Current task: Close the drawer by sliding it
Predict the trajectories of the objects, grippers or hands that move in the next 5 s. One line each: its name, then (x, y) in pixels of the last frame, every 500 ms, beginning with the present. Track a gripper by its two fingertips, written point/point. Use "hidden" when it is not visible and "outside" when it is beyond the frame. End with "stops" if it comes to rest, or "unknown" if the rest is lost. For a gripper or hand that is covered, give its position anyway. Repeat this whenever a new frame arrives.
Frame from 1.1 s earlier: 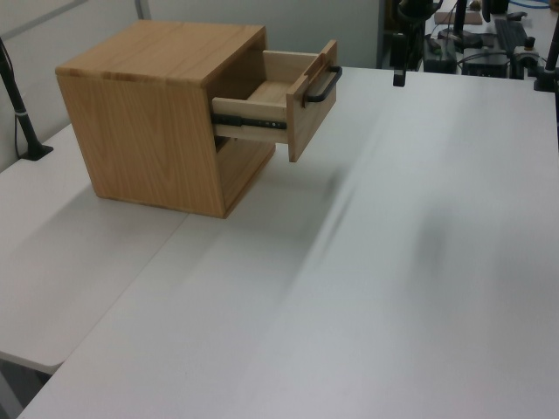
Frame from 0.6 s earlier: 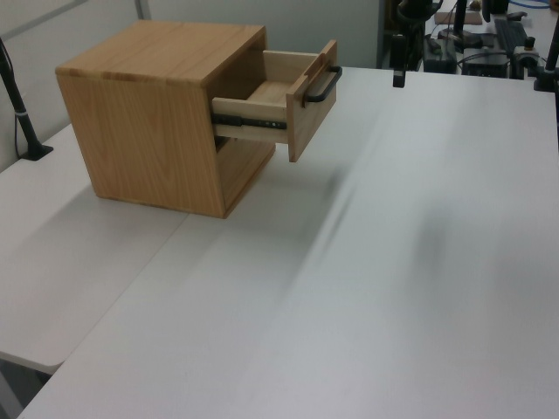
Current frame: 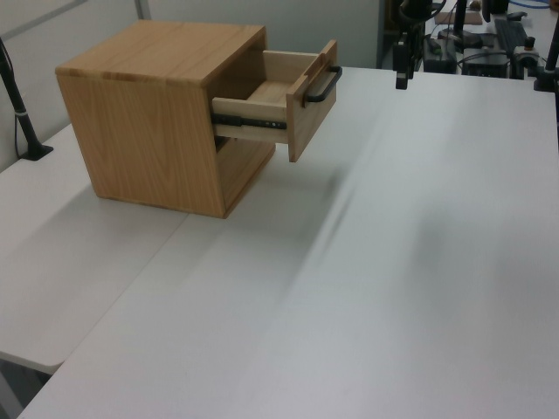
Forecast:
wooden drawer with black handle: (267, 96) (267, 96) (267, 96) (266, 96) (254, 94) (225, 91) (203, 89) (196, 88) stops
gripper: (407, 78)/(401, 88) (403, 90)/(402, 90) (390, 99)/(390, 99) (352, 101)/(351, 101) (321, 95)/(321, 96) (294, 88)/(293, 89) (264, 86)/(264, 86) (258, 85)/(258, 85) (255, 85)/(254, 86) (276, 91)/(275, 92) (347, 93)/(346, 94)

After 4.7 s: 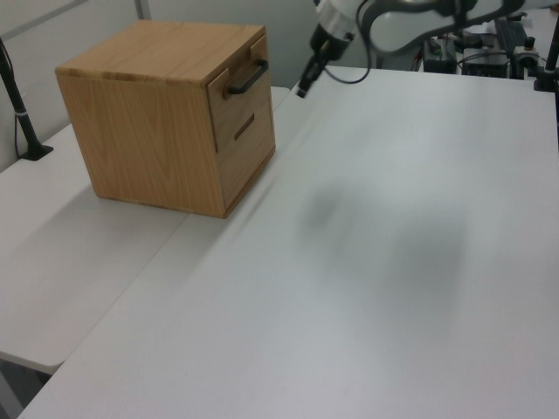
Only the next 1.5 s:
gripper: (299, 95)/(299, 96) (382, 79)/(381, 79) (422, 72)/(420, 78) (417, 62)/(409, 80)

